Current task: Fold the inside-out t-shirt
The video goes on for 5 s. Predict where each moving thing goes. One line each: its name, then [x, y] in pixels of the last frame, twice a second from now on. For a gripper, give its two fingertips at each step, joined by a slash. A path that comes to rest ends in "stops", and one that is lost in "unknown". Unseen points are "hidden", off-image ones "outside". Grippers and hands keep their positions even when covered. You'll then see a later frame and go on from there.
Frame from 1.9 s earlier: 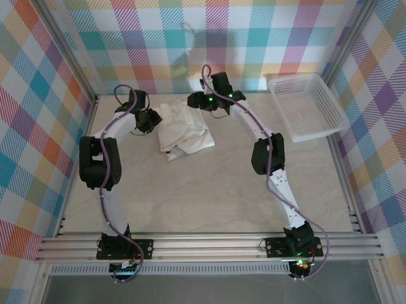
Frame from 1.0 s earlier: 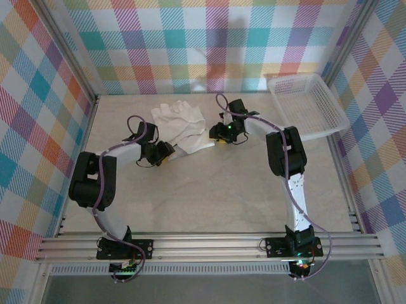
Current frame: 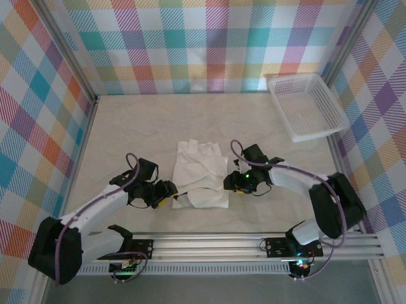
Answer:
white t-shirt with black print: [201, 175] [201, 175] [201, 174] [200, 172] [200, 170] [198, 172] [196, 175] [196, 176] [196, 175] [197, 175] [191, 152]
robot's left gripper: [166, 200]/[176, 193] [166, 192]/[176, 185] [172, 185]/[174, 184] [177, 153]/[177, 153] [171, 126]/[176, 119] [170, 139]/[178, 133] [172, 144]/[180, 138] [172, 149]/[180, 142] [183, 145]/[184, 145] [184, 146]/[184, 146] [159, 91]/[160, 90]
robot's right gripper: [225, 188]/[233, 190] [222, 177]/[224, 178] [219, 176]/[219, 176] [216, 150]/[218, 151] [227, 126]/[233, 132] [222, 145]/[232, 150] [214, 144]/[220, 147] [211, 148]/[211, 148] [210, 147]/[210, 147] [211, 146]/[211, 146] [210, 86]/[210, 86]

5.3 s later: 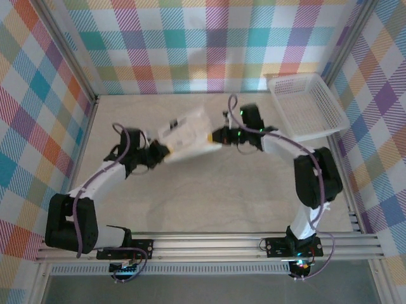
white t-shirt with black print: [188, 138] [190, 164] [192, 165] [193, 166] [193, 166] [174, 160] [125, 144] [116, 142] [117, 126] [118, 110] [118, 105]
robot's left gripper: [170, 152]/[170, 151] [167, 160]/[167, 159] [170, 162]/[172, 161] [158, 148]/[169, 144] [156, 167]/[173, 161] [142, 164]/[162, 156] [118, 174]/[133, 158] [118, 163]/[127, 152] [117, 141]/[125, 134] [119, 118]/[127, 111] [121, 120]/[131, 108]
robot's right gripper: [210, 138]/[210, 138] [209, 155]/[209, 155] [209, 153]/[210, 154] [211, 143]/[221, 144] [204, 166]/[214, 167] [193, 163]/[198, 168] [154, 151]/[162, 159] [185, 147]/[194, 154] [197, 146]/[206, 153] [201, 146]/[210, 154] [225, 131]/[236, 137]

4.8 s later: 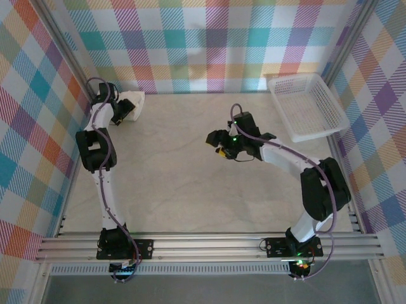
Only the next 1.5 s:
robot's left gripper: [121, 119]/[131, 109] [125, 119]/[142, 107] [119, 170]/[140, 162] [123, 158]/[144, 154]
robot's right gripper: [207, 142]/[216, 150] [253, 134]/[275, 136] [267, 151]/[289, 152] [270, 144]/[291, 145]

